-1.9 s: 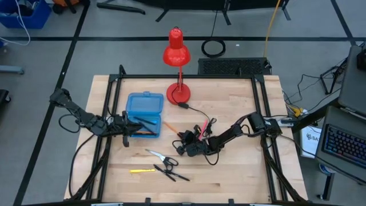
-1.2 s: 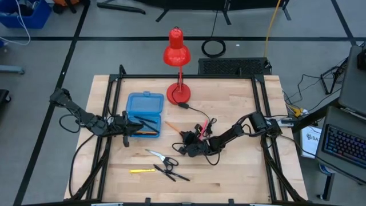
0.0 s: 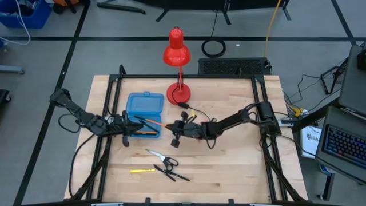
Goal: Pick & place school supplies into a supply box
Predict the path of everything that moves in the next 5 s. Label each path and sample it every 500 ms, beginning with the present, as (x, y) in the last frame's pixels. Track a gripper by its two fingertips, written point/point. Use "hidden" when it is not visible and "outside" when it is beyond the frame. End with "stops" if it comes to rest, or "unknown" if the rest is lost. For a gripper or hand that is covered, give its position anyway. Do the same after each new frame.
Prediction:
orange pencil: (158, 124) (150, 121) (151, 127) (149, 129) stops
robot's right gripper: (166, 126)/(166, 125) (158, 123)/(158, 122) (150, 126)/(150, 126) (150, 128)/(151, 126) (150, 130)/(151, 127) (153, 131)/(154, 128) (167, 132)/(168, 129) (185, 130)/(185, 127) (185, 136)/(185, 133) (184, 136)/(184, 133) (186, 145)/(185, 142)

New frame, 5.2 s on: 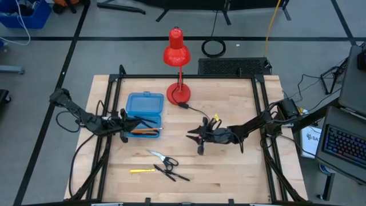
robot's left gripper: (142, 120)/(142, 121) (142, 124)/(142, 125) (145, 131)/(145, 132) (148, 130)/(148, 131) (148, 129)/(148, 130) stops
robot's right gripper: (186, 136)/(186, 133) (186, 149)/(186, 146) (191, 164)/(190, 161) (191, 148)/(191, 145) (194, 142)/(194, 139) (197, 137)/(198, 135) (202, 132)/(204, 131) (201, 129)/(202, 129) (201, 125)/(203, 124) (200, 129)/(201, 128) (199, 138)/(200, 136)

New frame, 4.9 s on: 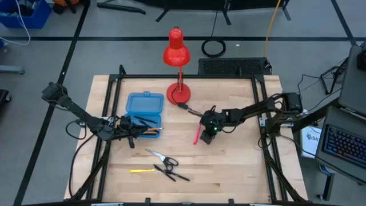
pink pen: (198, 133) (197, 133) (197, 133) (197, 133) (197, 134) (197, 134) hidden hidden (196, 133) (195, 129) (193, 123)
robot's right gripper: (199, 138)/(200, 136) (195, 141)/(195, 139) (195, 138)/(194, 136) (196, 134)/(195, 131) (192, 130)/(191, 126) (184, 129)/(186, 123) (193, 129)/(199, 124) (193, 133)/(198, 129) (195, 133)/(196, 132) (188, 132)/(188, 132) (185, 129)/(185, 129)

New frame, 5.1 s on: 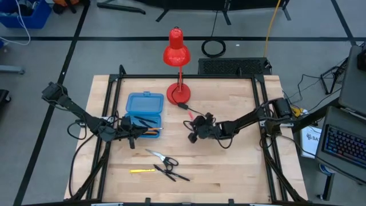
pink pen: (193, 121) (193, 121) (193, 121) (193, 121) (193, 121) (192, 121) (191, 124) (185, 125) (175, 124) (165, 123) (158, 127)
robot's right gripper: (189, 124)/(189, 124) (191, 126)/(195, 122) (193, 128)/(199, 122) (192, 129)/(197, 124) (194, 128)/(199, 124) (198, 127)/(200, 125) (193, 128)/(194, 127) (188, 129)/(189, 128) (178, 131)/(179, 130) (167, 126)/(167, 124) (160, 128)/(160, 126)

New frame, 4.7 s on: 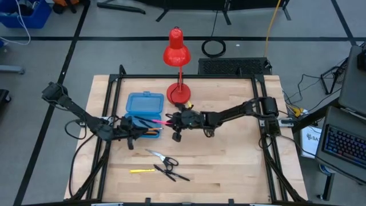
pink pen: (163, 122) (156, 127) (149, 125) (147, 127) stops
robot's right gripper: (165, 125)/(166, 123) (156, 128)/(156, 127) (151, 125)/(151, 124) (150, 126)/(151, 123) (152, 131)/(152, 130) (158, 127)/(158, 127) (164, 131)/(164, 131) (160, 134)/(160, 134) (152, 161)/(152, 161) (156, 175)/(156, 175) (151, 172)/(151, 171)

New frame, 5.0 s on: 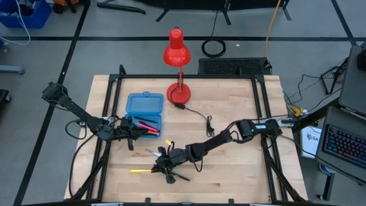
robot's right gripper: (151, 172)/(151, 171) (149, 175)/(148, 167) (148, 177)/(146, 169) (149, 175)/(147, 168) (149, 172)/(148, 170) (148, 171)/(148, 169) (147, 168)/(147, 166) (147, 167)/(146, 165) (147, 171)/(146, 165) (145, 166)/(144, 161) (146, 165)/(144, 160)

